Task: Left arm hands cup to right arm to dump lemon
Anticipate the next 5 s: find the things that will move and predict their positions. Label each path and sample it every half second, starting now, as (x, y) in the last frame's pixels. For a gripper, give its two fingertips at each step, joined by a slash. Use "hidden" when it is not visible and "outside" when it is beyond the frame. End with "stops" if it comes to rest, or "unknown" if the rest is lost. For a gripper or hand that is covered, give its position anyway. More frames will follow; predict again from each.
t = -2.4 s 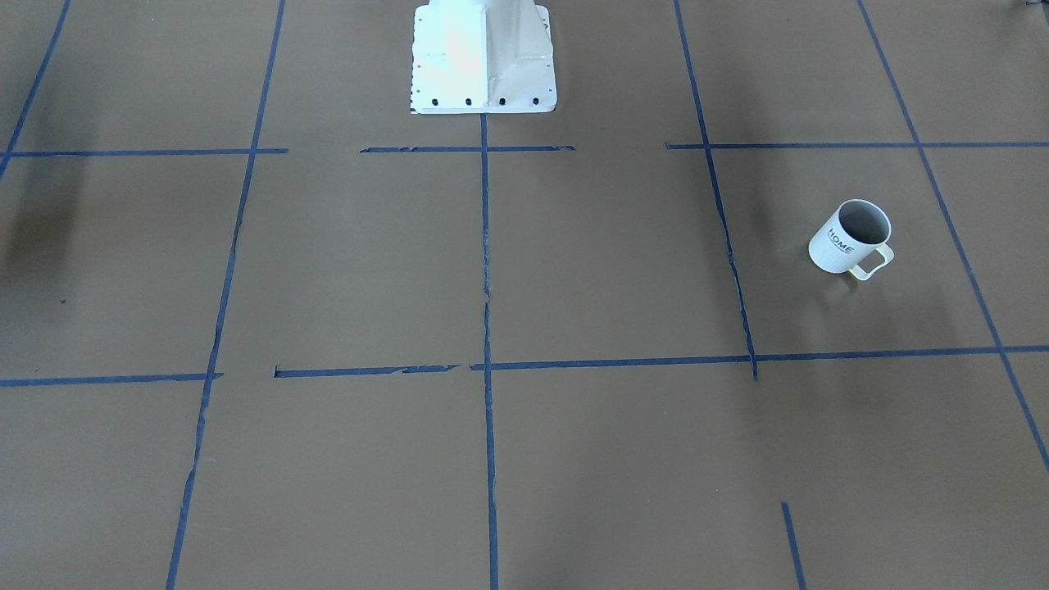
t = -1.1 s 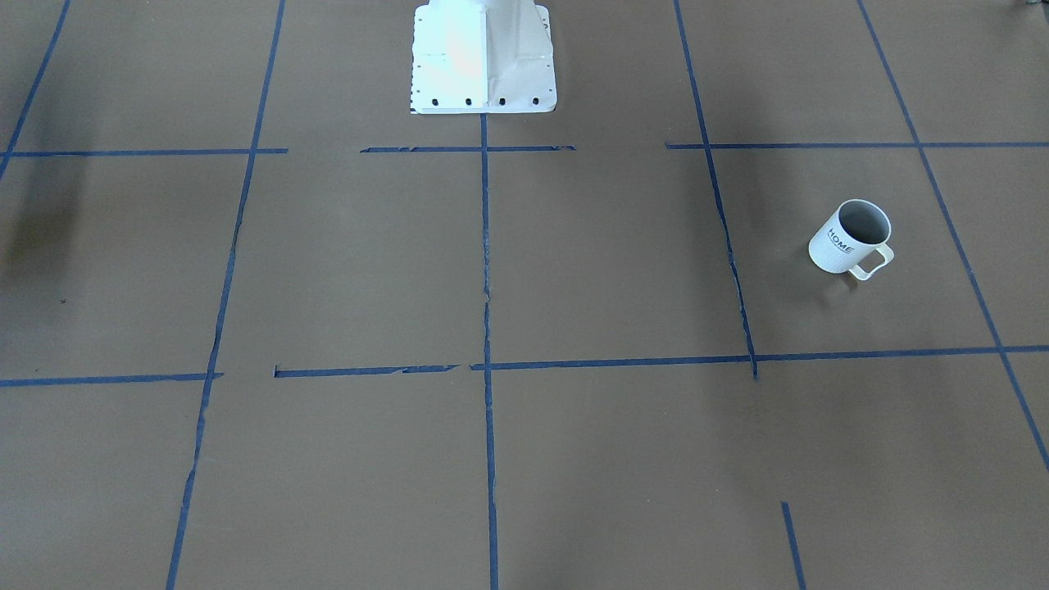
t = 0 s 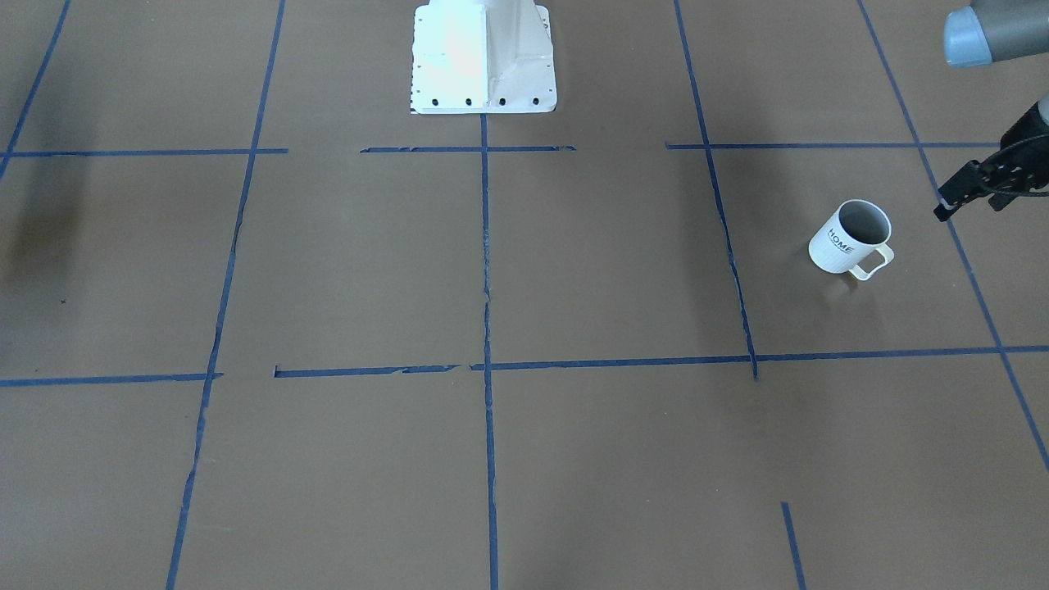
white HOME mug: (851, 238) (851, 238) (849, 236) (843, 230) (835, 224) (806, 223) (762, 243) (737, 257) (713, 271) (665, 283) (607, 276)
yellow-green lemon: hidden hidden hidden hidden hidden hidden hidden hidden hidden (657, 288) (599, 281)
robot's left gripper: (991, 208)/(941, 217) (921, 207)/(872, 216) (906, 207)/(860, 216) (882, 215)/(872, 217) (867, 207)/(865, 208) (840, 203)/(838, 204) (792, 220)/(790, 220) (768, 231)/(766, 232) (747, 243)/(745, 244) (693, 268)/(691, 269) (629, 277)/(627, 279)
robot's right gripper: outside outside outside outside outside outside outside (22, 271)/outside (95, 277)/(20, 326) (284, 266)/(221, 314) (448, 229)/(393, 268)

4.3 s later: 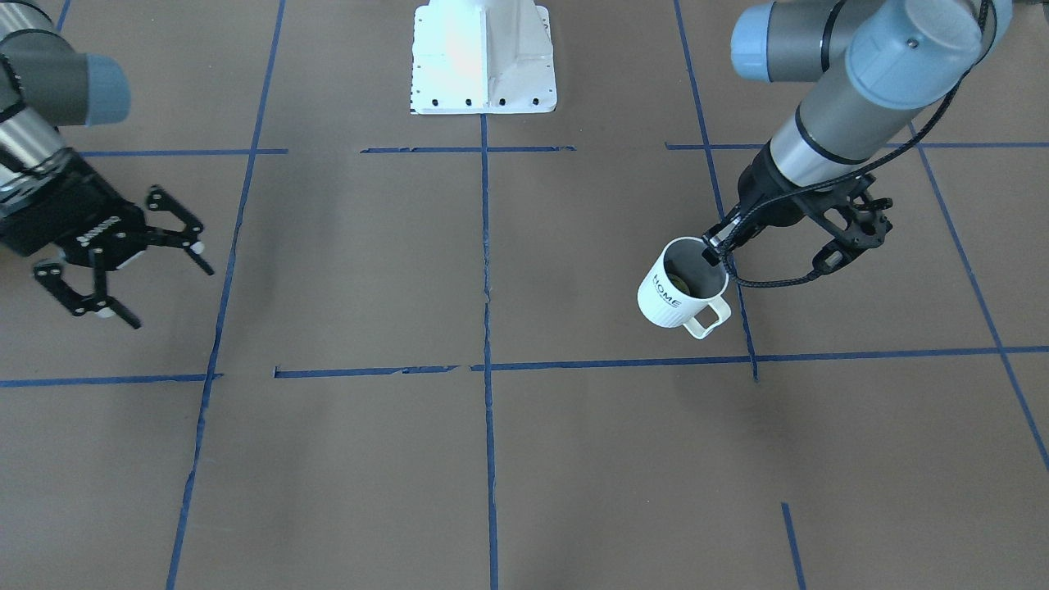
white HOME mug: (684, 285) (625, 278) (567, 271) (516, 263) (495, 248) (475, 234) (467, 226) (465, 222) (462, 217) (455, 222) (446, 229)
yellow-green lemon: (675, 290) (617, 283) (560, 276) (509, 268) (490, 253) (470, 239) (463, 231) (461, 227) (459, 222) (451, 227) (441, 234)
robot's left gripper: (710, 259)/(708, 260) (649, 279)/(647, 280) (588, 263)/(586, 264) (539, 235)/(537, 236) (510, 215)/(508, 216) (498, 207)/(496, 208) (492, 204)/(490, 205) (489, 202)/(487, 203) (487, 192)/(483, 194) (524, 172)/(478, 193) (619, 203)/(564, 227)
robot's right gripper: (217, 273)/(150, 322) (416, 240)/(360, 283) (478, 218)/(425, 254) (485, 215)/(433, 251) (485, 215)/(433, 251) (485, 215)/(433, 251) (485, 215)/(433, 251) (485, 215)/(434, 251) (485, 216)/(439, 249) (483, 216)/(437, 249) (477, 223)/(430, 255)

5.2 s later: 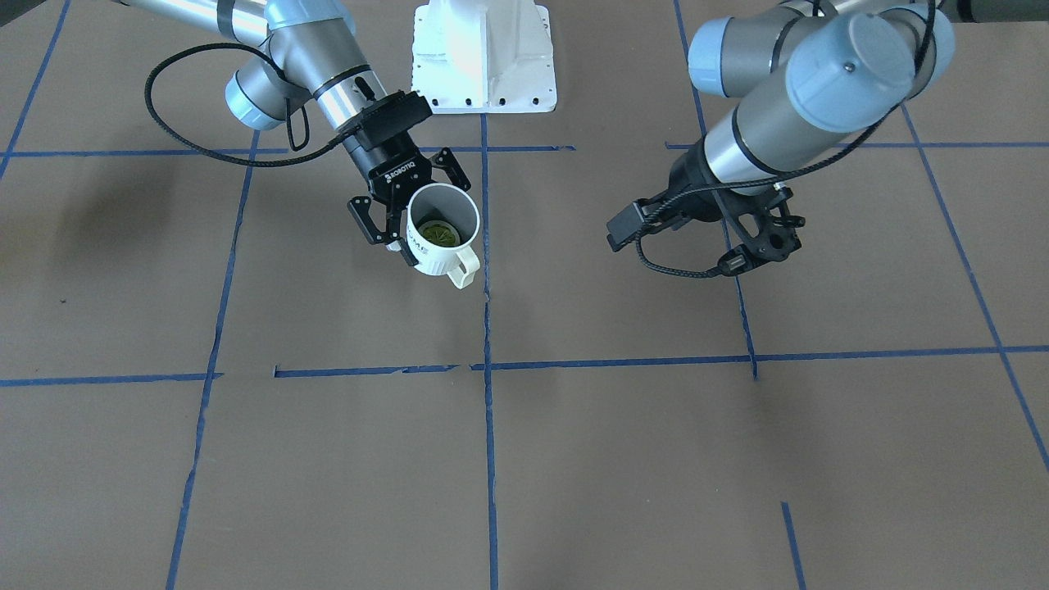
white HOME mug: (443, 231) (323, 253) hidden hidden hidden hidden hidden hidden hidden hidden hidden
yellow-green lemon: (438, 236) (328, 257) hidden hidden hidden hidden hidden hidden hidden hidden hidden
robot's left gripper: (664, 224)/(610, 243) (807, 257)/(746, 252) (896, 258)/(833, 245) stops
robot's right gripper: (467, 231)/(419, 263) (378, 265)/(318, 293) (213, 242)/(146, 271) (63, 194)/outside outside outside outside outside outside outside outside

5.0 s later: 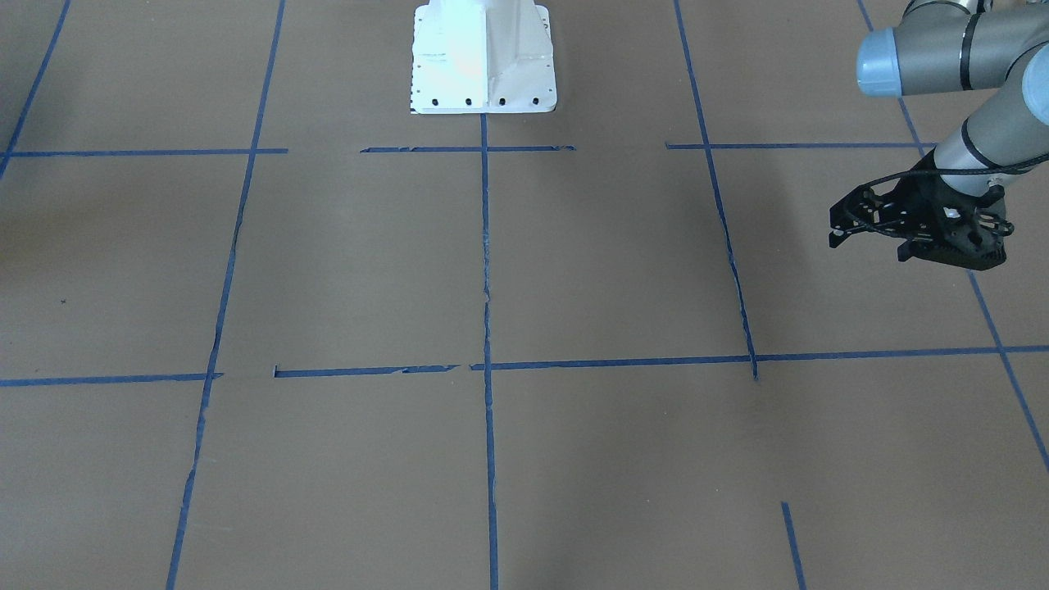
white HOME mug: hidden hidden hidden hidden hidden hidden hidden hidden (213, 356) (391, 342) (428, 323)
robot's left gripper: (896, 257)/(833, 244) (896, 257)/(833, 244) (897, 258)/(834, 246) (897, 258)/(834, 246) (898, 256)/(835, 244) (899, 255)/(836, 243) (897, 255)/(835, 244) (855, 256)/(794, 247) (781, 259)/(719, 250) (692, 248)/(630, 248) (600, 257)/(535, 270)
robot's right gripper: outside outside outside outside outside outside outside (49, 345)/outside (282, 364)/(220, 393) (423, 348)/(364, 370) (486, 322)/(430, 337)

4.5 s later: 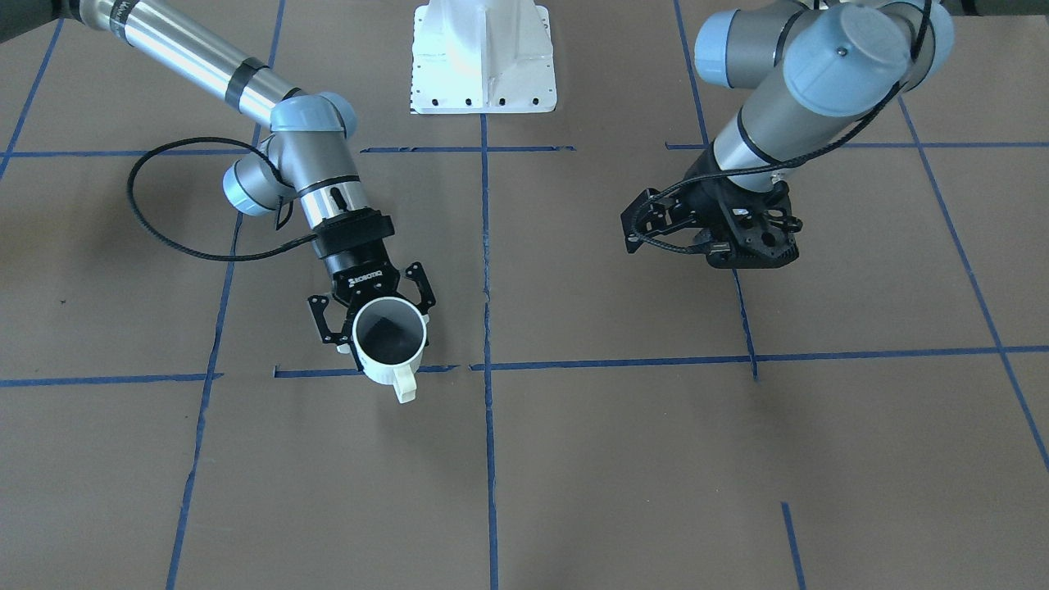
white HOME mug: (390, 343) (427, 324) (463, 305) (484, 293) (487, 290) (491, 286) (493, 284) (493, 284) (493, 285) (526, 297) (581, 317)
robot's left gripper: (695, 248)/(633, 247) (602, 257)/(538, 269) (566, 253)/(502, 268) (552, 247)/(494, 261) (546, 252)/(501, 263) (535, 265)/(502, 274) (532, 269)/(501, 277) (519, 271)/(511, 273) (516, 271)/(514, 272) (521, 273)/(518, 274) (533, 288)/(530, 289)
robot's right gripper: (420, 349)/(361, 371) (484, 323)/(429, 339) (502, 304)/(449, 318) (505, 301)/(452, 315) (508, 297)/(455, 312) (515, 291)/(462, 306) (516, 290)/(464, 305) (515, 291)/(463, 306) (512, 283)/(456, 299) stops

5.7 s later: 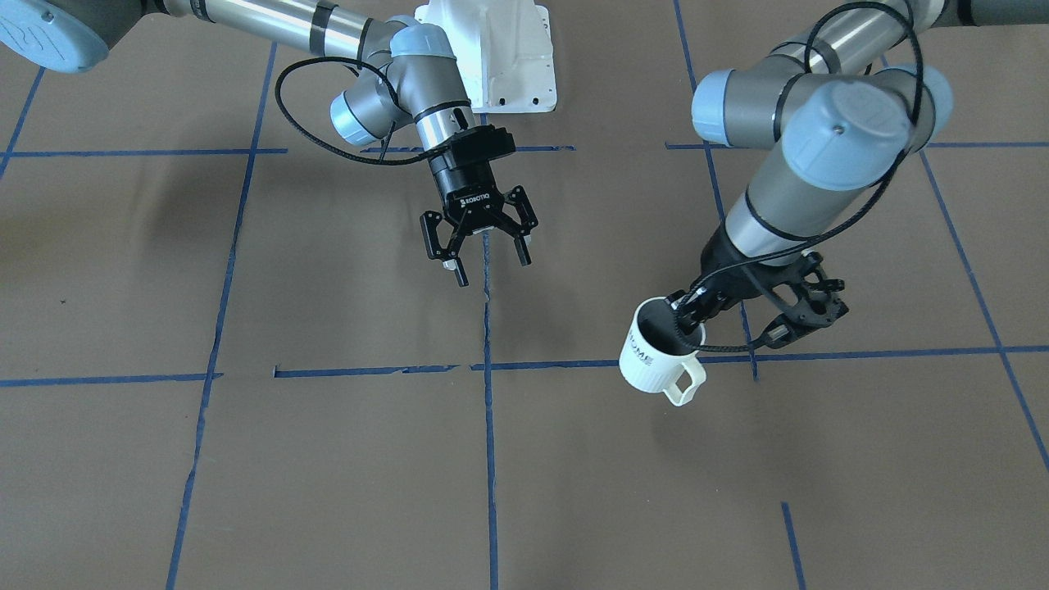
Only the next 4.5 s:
white HOME mug: (662, 347) (745, 305) (827, 263) (876, 242) (880, 245) (872, 253) (866, 255) stops
robot's left gripper: (680, 330)/(677, 332) (780, 279)/(777, 279) (878, 244)/(874, 244) (913, 229)/(910, 229) (916, 242)/(913, 242) (906, 253)/(904, 253) (887, 243)/(884, 243) (896, 242)/(879, 242) (952, 246)/(899, 239) outside/(1025, 214)
robot's right gripper: (526, 265)/(468, 285) (517, 291)/(460, 319) (429, 314)/(363, 342) (263, 307)/(182, 332) (163, 301)/(80, 325) (143, 301)/(59, 324) (143, 300)/(59, 323) (140, 299)/(56, 322) (89, 291)/(5, 312) outside

